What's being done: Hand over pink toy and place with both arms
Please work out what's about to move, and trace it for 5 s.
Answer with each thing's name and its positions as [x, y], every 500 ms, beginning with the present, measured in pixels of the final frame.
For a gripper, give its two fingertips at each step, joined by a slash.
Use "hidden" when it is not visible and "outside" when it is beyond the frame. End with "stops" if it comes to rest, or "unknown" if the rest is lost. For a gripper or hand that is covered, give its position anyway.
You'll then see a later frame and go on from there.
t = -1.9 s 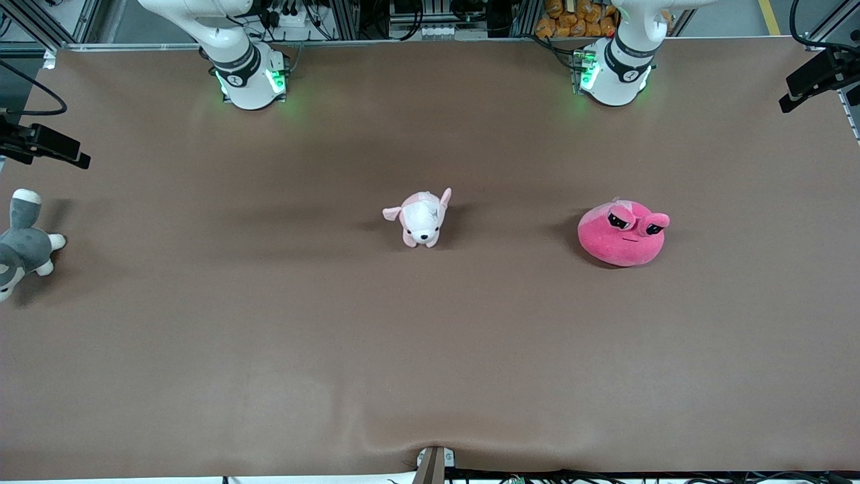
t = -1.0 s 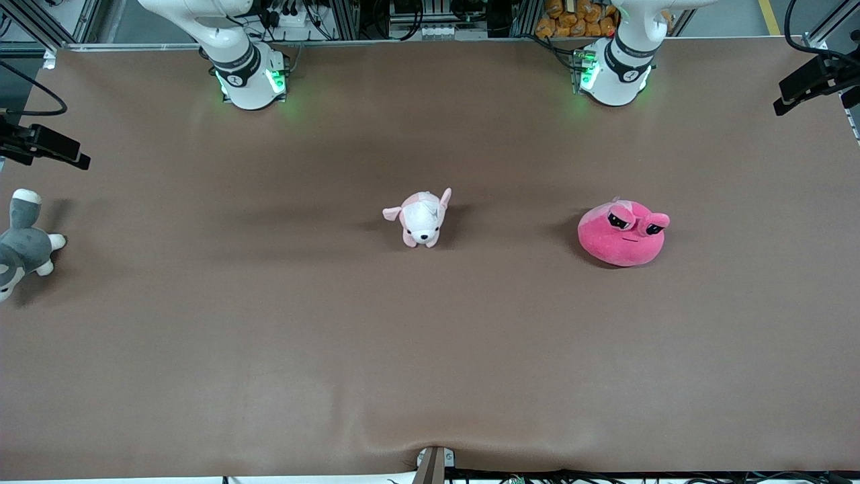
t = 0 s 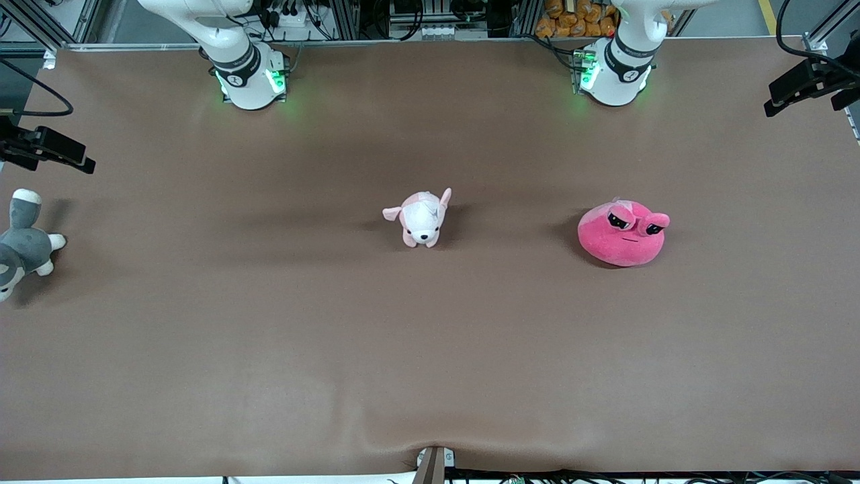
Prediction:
robot's left gripper: [771, 114]/[835, 106] [763, 119]/[825, 112] [743, 146]/[799, 136] [710, 183]/[754, 164] [696, 195]/[727, 167] [695, 212]/[712, 178] [694, 232]/[701, 194] [681, 242]/[686, 204] [665, 242]/[669, 209] [658, 233]/[660, 214] [653, 230]/[654, 225]
robot's right gripper: [38, 165]/[91, 168] [38, 166]/[90, 169] [38, 168]/[90, 171] [39, 170]/[91, 172] [35, 173]/[86, 176] [24, 174]/[75, 179] [26, 174]/[77, 178] [16, 173]/[68, 178] [26, 175]/[77, 179] [38, 179]/[87, 183] [58, 175]/[107, 176]

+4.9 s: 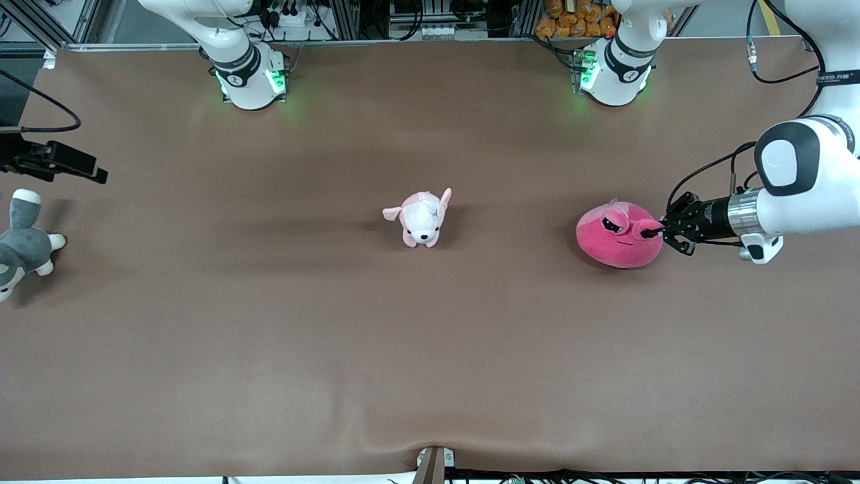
pink round plush toy: [619, 234] [575, 227] [531, 220] [466, 215] [412, 219] [376, 214] [348, 204] [347, 201] [348, 198] [344, 197] [311, 201]
robot's left gripper: [653, 230]/[653, 225] [647, 221]/[647, 216] [575, 203]/[574, 197] [489, 190]/[488, 184] [427, 194]/[425, 189] [385, 188]/[383, 182] [357, 177]/[356, 171] [354, 174]/[353, 168] [352, 171]/[350, 166] [352, 171]/[350, 166] [357, 181]/[349, 155]
robot's right gripper: [55, 176]/[104, 178] [69, 169]/[118, 170] [69, 172]/[118, 172] [113, 162]/[160, 167] [154, 156]/[191, 174] [237, 160]/[261, 192] [291, 170]/[313, 204] [280, 158]/[307, 193] [292, 158]/[314, 185] [298, 175]/[303, 182] [283, 183]/[286, 187]

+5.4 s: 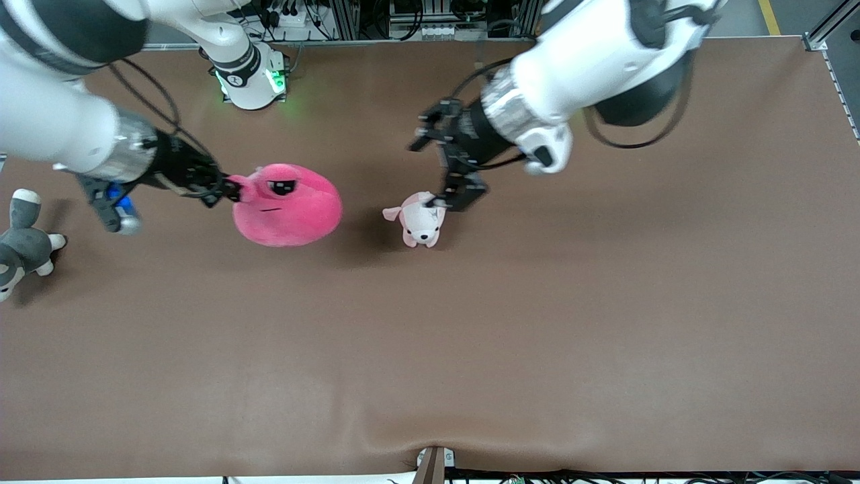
pink round plush toy: [286, 204] [205, 197] [183, 210] [183, 226] [184, 242] [184, 251] stops
robot's left gripper: [430, 202]/[416, 151] [542, 210]/[558, 166] [650, 206]/[686, 175] [695, 188]/[747, 172] [755, 149]/[814, 139] [758, 137]/[816, 126] [768, 132]/[827, 120] [763, 127]/[821, 115] [757, 125]/[815, 113] [747, 124]/[806, 114] [745, 124]/[804, 114]
robot's right gripper: [234, 184]/[236, 188] [146, 181]/[149, 184] [132, 201]/[134, 204] [139, 223]/[141, 225] [128, 233]/[138, 245] [67, 244]/[97, 254] [64, 235]/[108, 232] [79, 216]/[127, 210] [79, 188]/[128, 186] [72, 167]/[122, 166] [68, 163]/[119, 159]

